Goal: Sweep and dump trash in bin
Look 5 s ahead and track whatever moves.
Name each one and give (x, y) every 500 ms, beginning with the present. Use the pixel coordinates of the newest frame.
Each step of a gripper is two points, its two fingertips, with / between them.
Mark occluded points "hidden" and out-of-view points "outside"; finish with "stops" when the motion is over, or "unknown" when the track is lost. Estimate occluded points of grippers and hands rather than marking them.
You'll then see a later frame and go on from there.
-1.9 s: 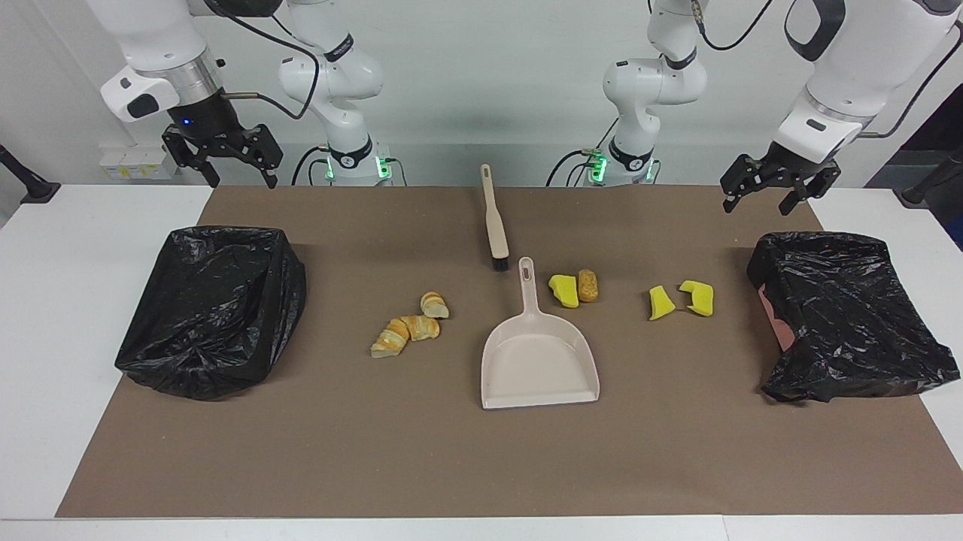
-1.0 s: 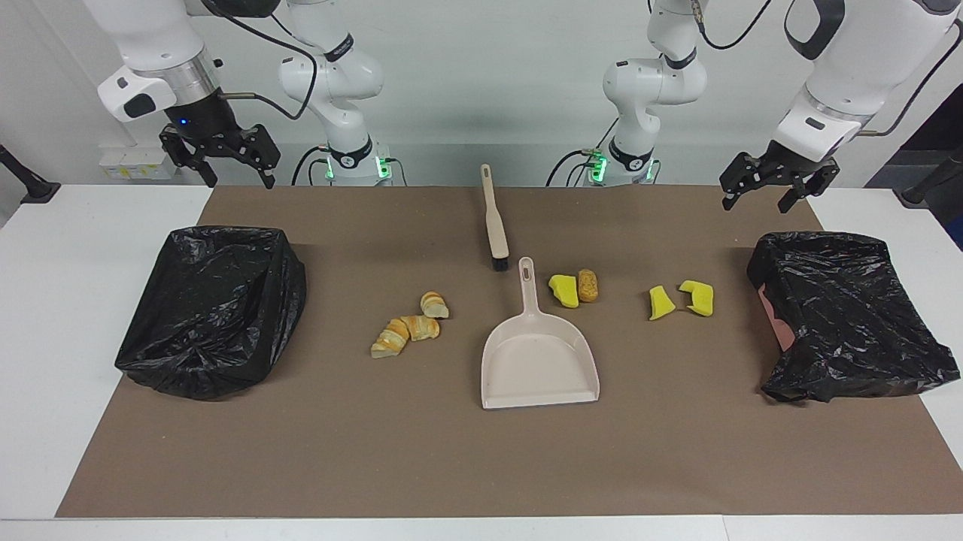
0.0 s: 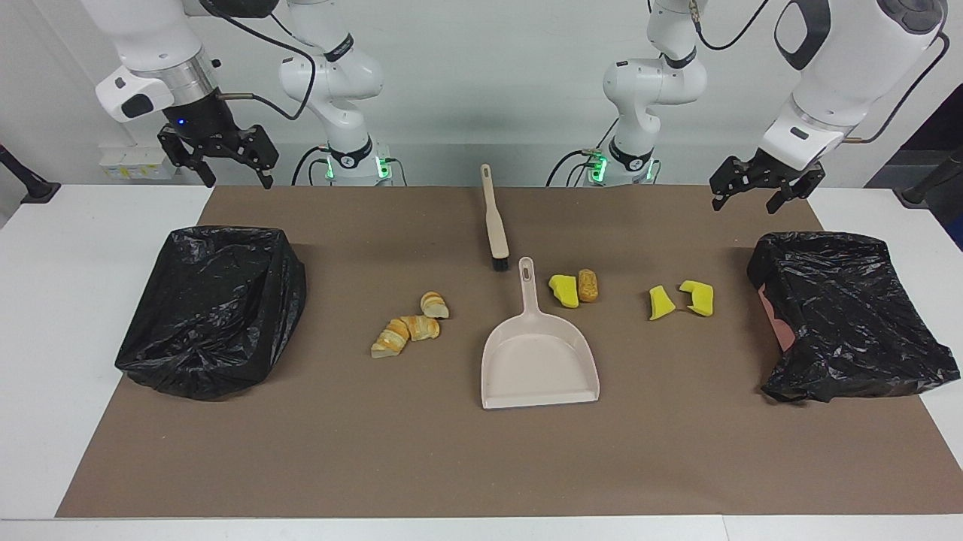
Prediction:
beige hand brush: (495, 224) (495, 224) (495, 224) (495, 224) (495, 224) (495, 224) (491, 224) (509, 222) (554, 232) (625, 255) (700, 279)
robot's left gripper: (719, 206)/(769, 209) (675, 219)/(723, 223) (603, 227)/(647, 231) (514, 216)/(553, 221) (478, 201)/(513, 206) (472, 195)/(506, 200) (481, 200)/(498, 203) (503, 194)/(512, 194) (544, 198)/(555, 198) (608, 226)/(619, 225) (677, 251)/(688, 249)
robot's right gripper: (214, 184)/(267, 185) (206, 184)/(259, 187) (206, 184)/(259, 187) (207, 183)/(259, 186) (216, 184)/(268, 186) (227, 187)/(279, 189) (265, 195)/(318, 193) (310, 202)/(361, 197) (350, 209)/(399, 204) (441, 238)/(485, 235) (496, 268)/(537, 264)

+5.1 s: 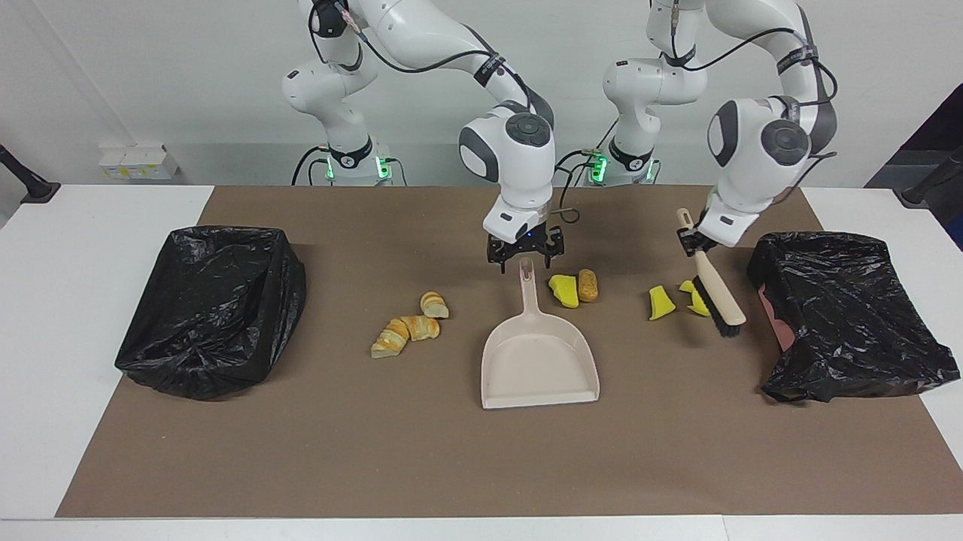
beige hand brush: (715, 284) (733, 281) (720, 284) (703, 285) (669, 288) (642, 285) (607, 278) (568, 266) (561, 262) (554, 260) (548, 257)
pale pink dustpan: (539, 353) (539, 353) (539, 353) (546, 352) (531, 316) (515, 288) (508, 269) (511, 270) (506, 272) (496, 275) (485, 279)
yellow sponge piece: (564, 290) (564, 290) (564, 290) (564, 290) (564, 290) (560, 288) (540, 289) (509, 288) (497, 287) (485, 291) (473, 295)
yellow sponge piece: (661, 304) (661, 304) (661, 304) (657, 304) (631, 303) (608, 298) (577, 292) (535, 281) (521, 281) (511, 286) (500, 291)
yellow sponge piece: (698, 296) (698, 296) (699, 295) (683, 295) (651, 296) (627, 292) (595, 286) (551, 275) (539, 275) (535, 277) (532, 280)
small brown bread roll: (587, 286) (587, 286) (587, 286) (587, 286) (586, 285) (581, 284) (562, 280) (519, 268) (503, 266) (493, 269) (482, 273)
robot's left gripper: (691, 254)/(702, 252) (715, 253)/(725, 252) (704, 254)/(714, 253) (687, 256)/(697, 256) (656, 261)/(666, 261) (631, 257)/(641, 258) (599, 251)/(609, 251) (541, 232)/(551, 232) (566, 246)/(576, 245) (582, 253)/(591, 252) (546, 236)/(556, 237)
robot's right gripper: (504, 271)/(545, 267) (510, 285)/(550, 279) (514, 291)/(540, 286) (514, 296)/(528, 292) (468, 264)/(480, 255) (431, 254)/(435, 242) (450, 259)/(452, 247) (451, 260)/(453, 248) (446, 260)/(448, 248) (434, 265)/(437, 253) (416, 268)/(419, 255)

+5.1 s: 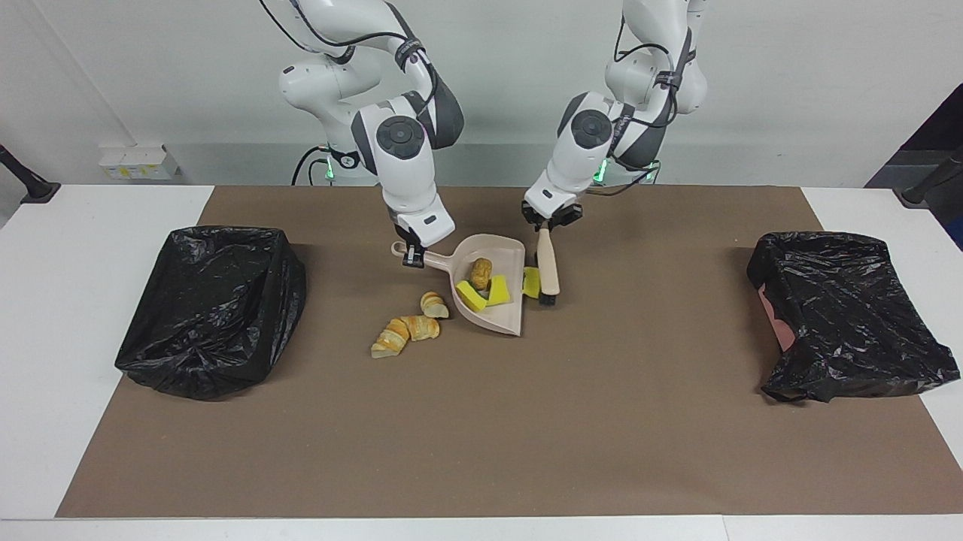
beige hand brush: (546, 257) (538, 253) (523, 240) (532, 228) (572, 242) (571, 241) (541, 233) (536, 230) stops
pale pink dustpan: (483, 280) (494, 274) (494, 274) (493, 274) (491, 276) (478, 283) (442, 284) (351, 266) (259, 247) (203, 240) (170, 242)
yellow sponge piece: (471, 296) (484, 289) (484, 289) (483, 289) (480, 291) (463, 298) (422, 299) (325, 278) (228, 256) (179, 247) (180, 250)
yellow sponge piece: (498, 292) (510, 283) (509, 283) (508, 284) (506, 286) (492, 294) (454, 298) (359, 279) (264, 260) (215, 257) (215, 275)
yellow sponge piece: (531, 281) hidden (529, 270) (518, 263) (517, 265) (507, 273) (474, 275) (385, 256) (297, 236) (248, 233) (246, 252)
small brown bread roll: (480, 274) (492, 267) (491, 267) (491, 268) (490, 270) (476, 276) (439, 278) (349, 258) (258, 238) (211, 235) (216, 249)
robot's left gripper: (536, 230)/(546, 231) (530, 226)/(540, 227) (512, 208)/(522, 209) (521, 195)/(531, 197) (558, 212)/(568, 211) (558, 214)/(568, 213) (522, 206)/(531, 206) (523, 217)/(548, 214) (564, 250)/(601, 246) (638, 278)/(677, 275) (696, 249)/(744, 252)
robot's right gripper: (419, 267)/(422, 254) (433, 261)/(435, 249) (433, 261)/(435, 249) (432, 263)/(434, 251) (430, 264)/(432, 252) (411, 267)/(415, 254) (371, 264)/(377, 251) (286, 235)/(294, 221) (178, 213)/(189, 201) (104, 196)/(116, 185) (80, 201)/(90, 189)

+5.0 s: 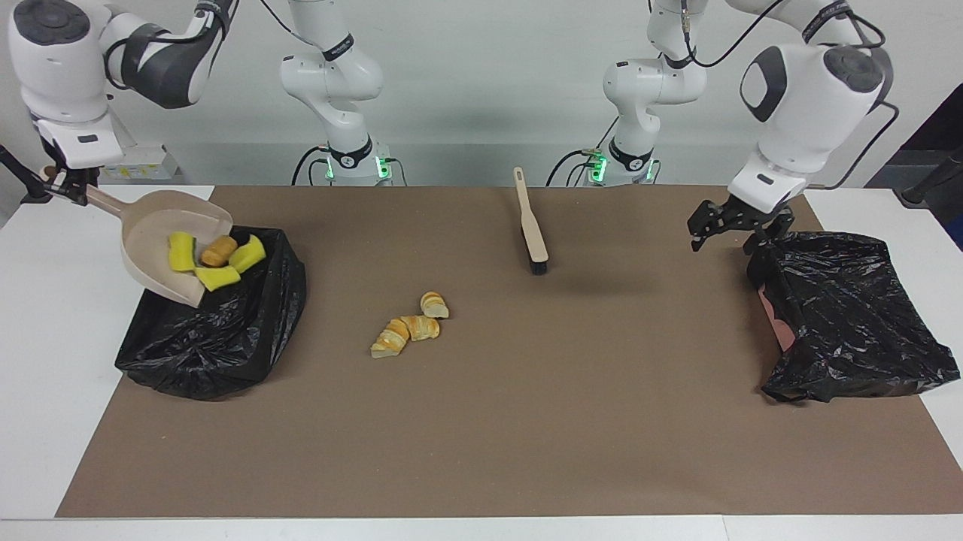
pale pink dustpan: (169, 242) (154, 243) (181, 225) (286, 254) (393, 274) (509, 304) (549, 348) (552, 357) stops
yellow sponge piece: (182, 251) (204, 263) stops
robot's left gripper: (699, 247)/(747, 250) (721, 214)/(773, 216) (722, 213)/(774, 215) (722, 212)/(774, 215) (722, 212)/(774, 215) (722, 211)/(773, 214) (721, 210)/(772, 213) (717, 210)/(768, 213) (697, 227)/(749, 232) (632, 262)/(680, 265) (557, 287)/(600, 286)
robot's right gripper: (79, 202)/(88, 189) (56, 200)/(66, 187) (90, 162)/(105, 152) (227, 182)/(245, 176) (364, 198)/(381, 195) (488, 234)/(503, 232) (528, 281)/(542, 279) (528, 292)/(545, 290) (484, 305)/(529, 303) (398, 292)/(451, 293) (287, 228)/(344, 235)

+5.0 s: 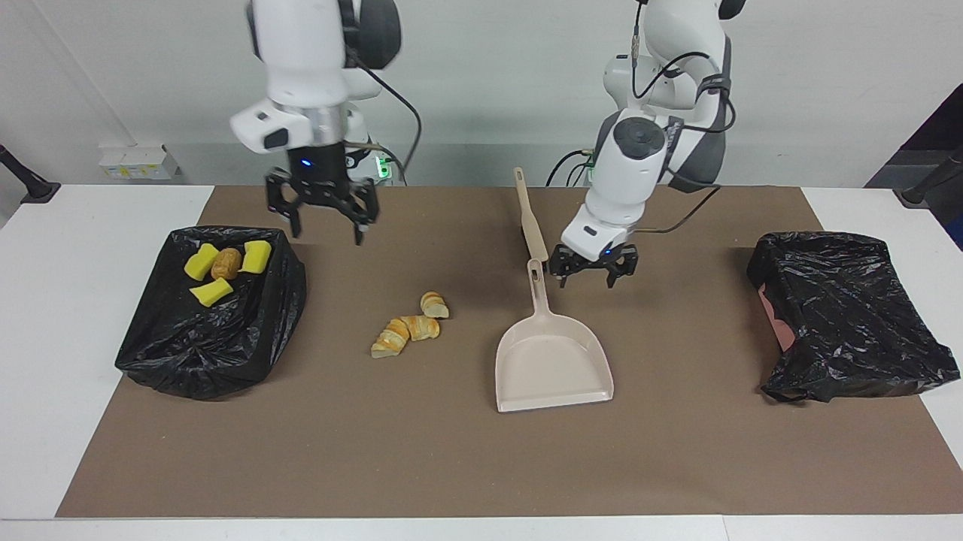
beige hand brush: (531, 227) (531, 227) (531, 227) (531, 227) (531, 227) (531, 227) (531, 227) (531, 227) (531, 228) (526, 233) (506, 240)
pale pink dustpan: (552, 356) (552, 356) (553, 356) (568, 363) (582, 370) (598, 376) (627, 375) (657, 356) (647, 336) (639, 332) (636, 330)
robot's left gripper: (562, 285)/(606, 285) (525, 293)/(566, 292) (521, 293)/(562, 291) (525, 295)/(556, 292) (539, 298)/(552, 297) (594, 305)/(609, 307) (650, 310)/(664, 316) (708, 303)/(721, 312) (701, 296)/(710, 307) (696, 296)/(705, 307) (693, 296)/(702, 307)
robot's right gripper: (299, 235)/(356, 242) (220, 183)/(277, 188) (258, 170)/(312, 165) (329, 180)/(375, 170) (344, 185)/(388, 174) (387, 182)/(428, 172) (477, 200)/(515, 193) (505, 202)/(539, 194) (511, 204)/(532, 199) (511, 208)/(520, 206) (495, 211)/(505, 210)

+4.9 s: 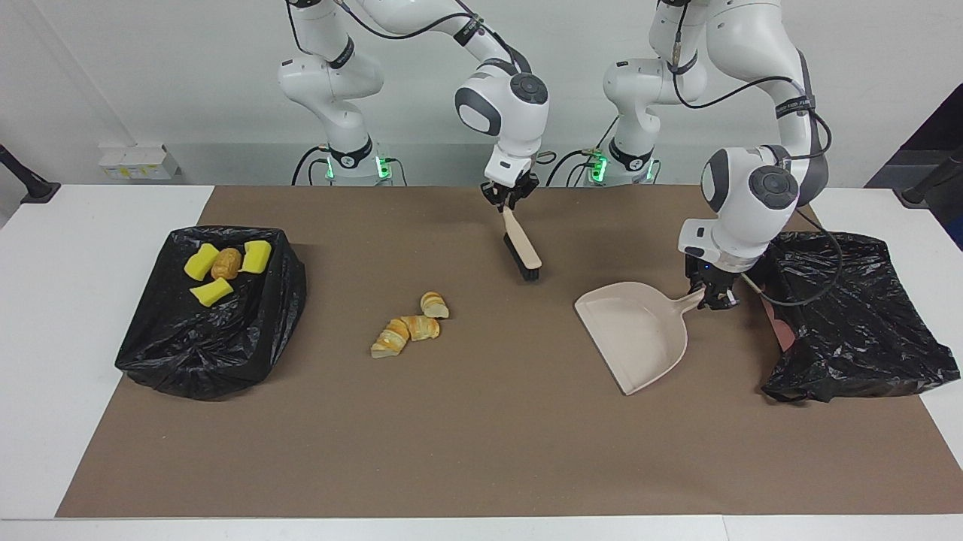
beige hand brush: (518, 237) (465, 251) (377, 294) (365, 311) (422, 293) (478, 278) (459, 252) (474, 213) (494, 217) (498, 231) (498, 231)
pale pink dustpan: (636, 331) (628, 329) (575, 323) (531, 308) (517, 303) (511, 303) (538, 310) (597, 315) (670, 308) (777, 280) (861, 267)
croissant piece: (435, 305) (435, 305) (435, 305) (435, 305) (455, 283) (495, 271) (527, 277) (579, 281) (646, 271) (747, 241) (825, 232)
croissant piece: (421, 328) (421, 328) (421, 328) (423, 328) (464, 300) (510, 286) (543, 293) (597, 300) (667, 290) (770, 262) (856, 248)
croissant piece: (391, 338) (391, 338) (391, 338) (392, 337) (441, 311) (496, 297) (522, 308) (575, 315) (647, 307) (753, 277) (833, 269)
robot's left gripper: (693, 296)/(702, 307) (687, 297)/(695, 308) (633, 292)/(640, 303) (583, 270)/(590, 279) (569, 264)/(576, 273) (564, 271)/(570, 281) (596, 283)/(601, 294) (654, 293)/(661, 305) (742, 280)/(751, 293) (839, 254)/(850, 267) (934, 227)/(947, 239)
robot's right gripper: (500, 211)/(510, 209) (452, 216)/(463, 216) (370, 257)/(381, 257) (351, 274)/(362, 274) (405, 258)/(416, 257) (463, 242)/(472, 239) (448, 216)/(459, 214) (466, 177)/(477, 177) (488, 186)/(497, 186) (494, 202)/(503, 202) (476, 214)/(510, 211)

